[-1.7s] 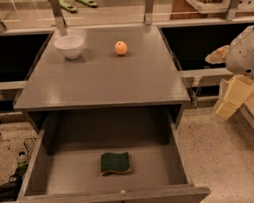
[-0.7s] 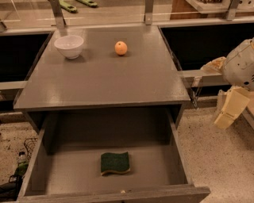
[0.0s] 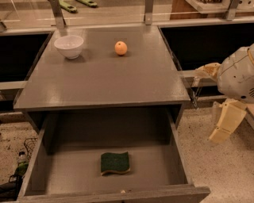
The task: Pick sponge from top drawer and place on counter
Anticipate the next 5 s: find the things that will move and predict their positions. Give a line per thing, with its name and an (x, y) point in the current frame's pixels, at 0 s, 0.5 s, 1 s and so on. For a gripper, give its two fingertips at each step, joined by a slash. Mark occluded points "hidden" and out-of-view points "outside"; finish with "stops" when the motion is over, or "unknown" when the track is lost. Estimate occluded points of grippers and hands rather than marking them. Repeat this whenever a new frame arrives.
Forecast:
robot gripper: (213, 141)/(196, 71) (210, 142)/(192, 75) (193, 148)/(178, 86) (184, 152)/(170, 91) (177, 157)/(166, 96) (168, 159)/(162, 101) (161, 162)/(157, 107) (156, 164)/(153, 112) (153, 165)/(153, 113) (152, 165)/(155, 112) (151, 166)/(157, 112)

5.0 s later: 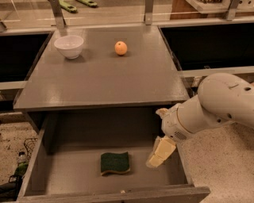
robot gripper: (151, 166)/(157, 112) (148, 170)/(148, 117) (144, 172)/(142, 119) (140, 175)/(137, 120) (133, 180)/(132, 121) (130, 178)/(131, 121) (129, 177)/(131, 123) (126, 178)/(131, 124) (123, 176)/(130, 125) (119, 175)/(129, 126) (115, 178)/(126, 129)

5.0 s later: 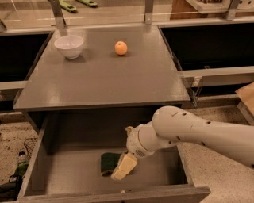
robot gripper: (115, 178)/(126, 129) (114, 179)/(125, 130) (110, 181)/(120, 135) (107, 184)/(118, 139) (105, 183)/(116, 143) (105, 178)/(113, 146) (104, 172)/(112, 148) (104, 171)/(111, 150) (104, 170)/(111, 150) (103, 169)/(110, 149) (102, 166)/(110, 146)

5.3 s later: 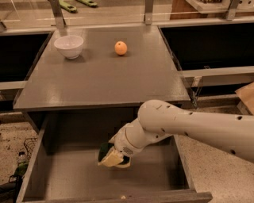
green and yellow sponge: (114, 155) (119, 150) (127, 141) (126, 140) (128, 135) (129, 129) (130, 120) (123, 96) (126, 90) (126, 83) (125, 77)
robot gripper: (102, 163)/(110, 142) (105, 159)/(113, 137) (114, 149)/(122, 126) (112, 149)/(121, 126) (114, 144)/(123, 119) (114, 137)/(123, 113) (114, 129)/(124, 105) (109, 104)/(117, 82) (112, 98)/(121, 76) (113, 90)/(120, 71) (113, 83)/(120, 65)

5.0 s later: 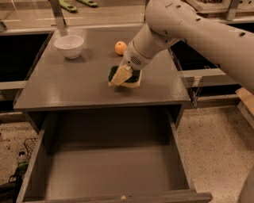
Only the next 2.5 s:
green and yellow sponge: (125, 77) (123, 82) (121, 86) (121, 87) stops
robot gripper: (113, 83)/(120, 65) (111, 88)/(118, 71) (110, 92)/(117, 74) (109, 93)/(116, 74) (109, 98)/(119, 71) (109, 101)/(121, 67)

